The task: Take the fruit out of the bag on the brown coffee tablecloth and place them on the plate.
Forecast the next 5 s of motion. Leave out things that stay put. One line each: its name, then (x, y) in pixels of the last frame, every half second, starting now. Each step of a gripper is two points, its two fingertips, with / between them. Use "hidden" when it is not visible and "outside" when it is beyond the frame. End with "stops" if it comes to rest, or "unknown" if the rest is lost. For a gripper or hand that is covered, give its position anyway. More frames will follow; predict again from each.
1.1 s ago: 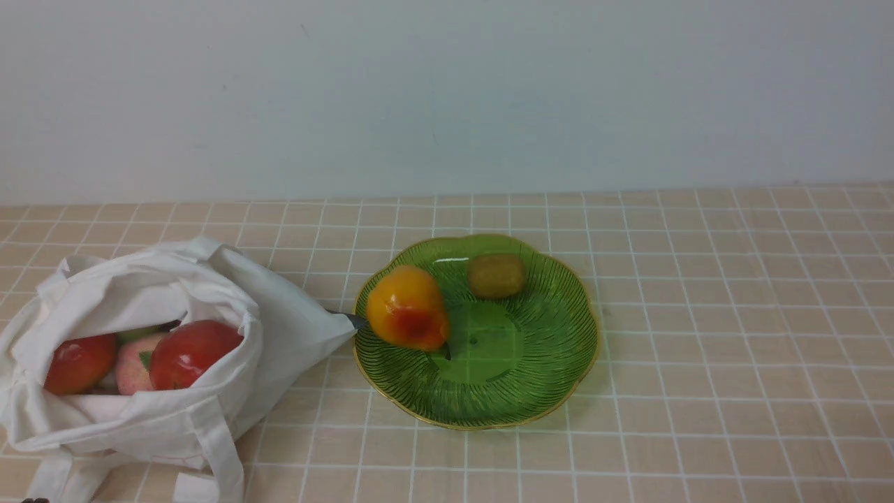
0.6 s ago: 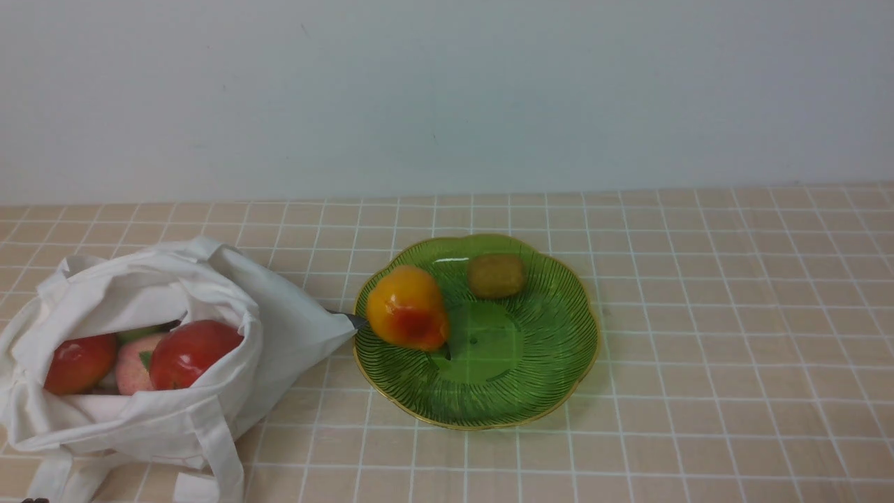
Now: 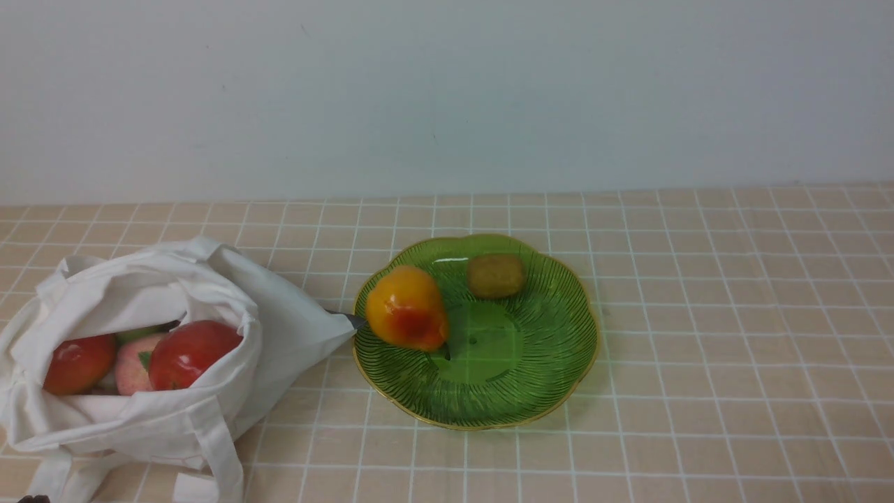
red apple: (196, 361) (196, 361) (196, 361) (196, 361) (196, 361) (201, 367) (174, 369) (253, 356) (374, 340) (459, 334) (471, 349)
robot's left gripper: outside outside (9, 334)/(9, 334) (134, 351)/(143, 352) (146, 322)/(219, 332) (169, 351)/(239, 357) (159, 359)/(223, 367) (82, 282)/(159, 297) (352, 250)/(418, 276) (428, 327)/(484, 346) (435, 325)/(500, 349)

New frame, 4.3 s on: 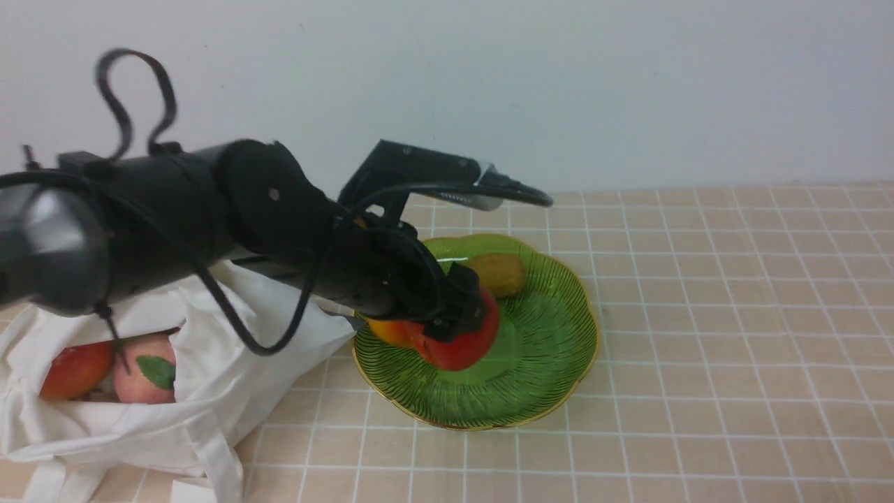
red apple: (455, 328) (467, 344) (479, 360) (484, 375) (499, 376) stops
robot's left gripper: (425, 300)/(482, 322) (429, 330)/(495, 350) (364, 231)/(371, 234) outside outside outside (30, 492)/(30, 492) outside stops

